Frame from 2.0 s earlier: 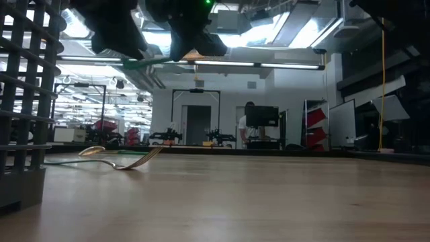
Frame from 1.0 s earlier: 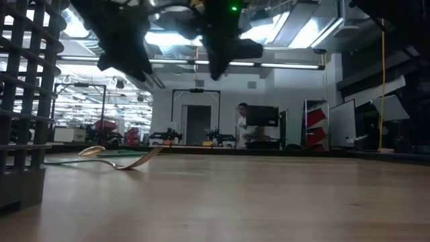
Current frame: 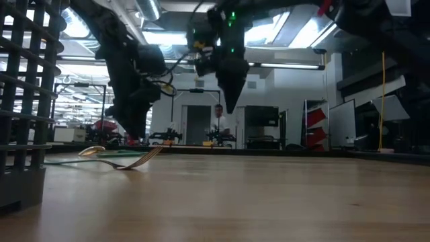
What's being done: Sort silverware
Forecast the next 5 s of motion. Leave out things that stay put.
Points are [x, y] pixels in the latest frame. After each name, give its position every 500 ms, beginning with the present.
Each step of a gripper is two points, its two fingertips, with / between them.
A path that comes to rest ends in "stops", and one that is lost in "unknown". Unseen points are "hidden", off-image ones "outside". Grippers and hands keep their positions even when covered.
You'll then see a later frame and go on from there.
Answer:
robot's left gripper: [137, 139]/[143, 137] [131, 150]/[137, 151] [135, 156]/[137, 157] [133, 158]/[134, 158] [138, 158]/[139, 157] [149, 152]/[149, 151] [156, 153]/[156, 152] [156, 156]/[155, 156] [147, 152]/[147, 152] [146, 155]/[147, 155] [139, 165]/[139, 166]
robot's right gripper: [230, 106]/[230, 107] [234, 145]/[234, 146] [235, 159]/[235, 160] [234, 160]/[234, 161] [234, 160]/[233, 160] [240, 141]/[238, 142] [264, 136]/[262, 138] [256, 139]/[254, 140] [216, 140]/[215, 140] [191, 132]/[190, 132] [189, 142]/[189, 141]

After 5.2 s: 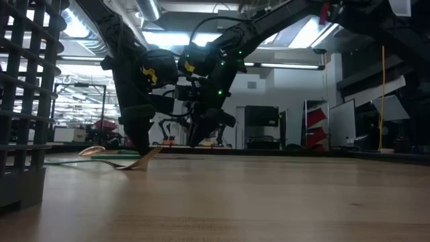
gold knife with green handle: [146, 158] [146, 158] [144, 158] [147, 147] [150, 136] [154, 124] [166, 79] [159, 33] [136, 5] hidden hidden
robot's left gripper: [137, 166]/[137, 166] [138, 166]/[138, 166] [135, 163]/[135, 162] [134, 156]/[134, 154] [135, 148]/[134, 146] [148, 128]/[147, 125] [180, 84]/[179, 81] [172, 20]/[170, 17] outside outside outside
robot's right gripper: [191, 142]/[190, 141] [193, 145]/[189, 144] [221, 151]/[216, 152] [254, 152]/[248, 154] [278, 131]/[270, 138] [273, 86]/[267, 91] [272, 65]/[267, 74] [274, 67]/[269, 75] [275, 61]/[270, 71] [261, 50]/[256, 60] [257, 10]/[244, 25]

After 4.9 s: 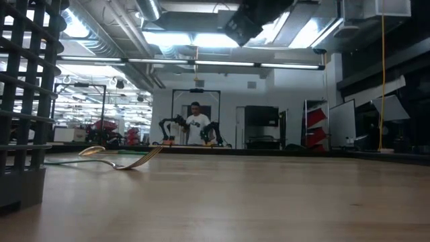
robot's left gripper: outside outside outside outside outside outside outside outside outside [128, 22]/[132, 17] [134, 82]/[138, 79]
robot's right gripper: [258, 17]/[245, 31] [244, 5]/[233, 20] outside/[233, 10] outside/[230, 2] outside/[228, 3] outside outside/[218, 3] [244, 3]/[235, 10] [251, 22]/[243, 28] [248, 44]/[242, 51] [240, 78]/[235, 85]

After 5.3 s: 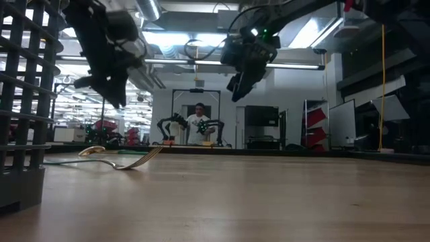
gold spoon with green handle: [110, 151] [110, 151] [110, 151] [110, 151] [112, 149] [120, 129] [129, 101] [132, 95] [134, 89] [137, 83] [146, 98]
robot's left gripper: [119, 107]/[124, 105] [107, 137]/[112, 137] [111, 146]/[116, 146] [107, 152]/[112, 152] [108, 155]/[109, 155] [121, 134]/[121, 134] [127, 101]/[127, 100] [128, 100]/[129, 99] [137, 92]/[137, 92] [140, 85]/[141, 84] [141, 85]/[142, 82]
robot's right gripper: [238, 87]/[233, 94] [234, 86]/[229, 93] [231, 86]/[226, 93] [231, 86]/[226, 93] [231, 86]/[226, 93] [230, 74]/[223, 82] [202, 80]/[194, 82] [165, 63]/[163, 57] [167, 73]/[165, 68] [167, 92]/[164, 86] [172, 97]/[172, 96]

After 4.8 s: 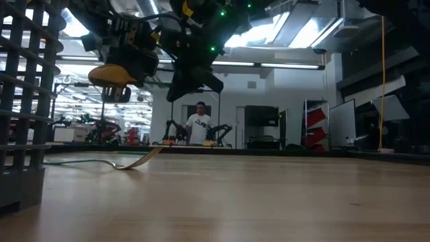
gold spoon with green handle: [137, 81] [161, 123] [161, 124] [159, 124] [159, 124] [159, 124] [159, 124] [159, 124] [158, 124] [159, 117] [160, 104]
robot's left gripper: [140, 84]/[141, 83] [154, 83]/[154, 77] [165, 88]/[164, 81] [168, 103]/[167, 100] [156, 111]/[155, 110] [154, 115]/[153, 114] [156, 124]/[155, 124] [160, 129]/[158, 130] [160, 139]/[160, 139] [157, 134]/[157, 134] [163, 114]/[163, 114]
robot's right gripper: [168, 94]/[167, 93] [185, 100]/[185, 100] [187, 101]/[187, 101] [187, 101]/[187, 101] [187, 101]/[187, 101] [187, 101]/[187, 101] [187, 101]/[187, 101] [187, 101]/[187, 101] [189, 102]/[189, 102] [204, 102]/[203, 99] [229, 92]/[226, 89]

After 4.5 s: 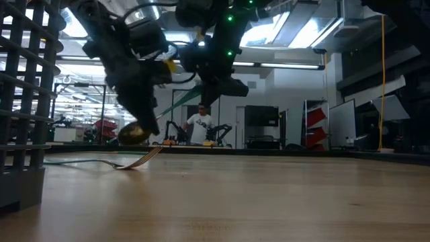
gold spoon with green handle: [159, 117] [160, 104] [167, 88] [183, 70] [198, 52] [206, 49] [212, 51] [216, 49] [218, 48] [224, 51] [231, 54]
robot's left gripper: [157, 134]/[157, 134] [163, 114]/[163, 114] [174, 99]/[174, 99] [185, 85]/[185, 85] [217, 59]/[217, 59] [226, 54]/[226, 54] [230, 61]/[230, 61] [233, 57]/[233, 57] [234, 56]/[234, 56] [234, 58]/[235, 46] [215, 67]/[214, 52]
robot's right gripper: [204, 102]/[203, 99] [229, 92]/[226, 89] [275, 70]/[274, 70] [308, 56]/[307, 56] [273, 6]/[272, 7] [268, 21]/[265, 20] [244, 35]/[242, 24] [226, 45]/[224, 33] [226, 45]/[226, 45] [225, 43]/[225, 42] [229, 42]/[229, 42]

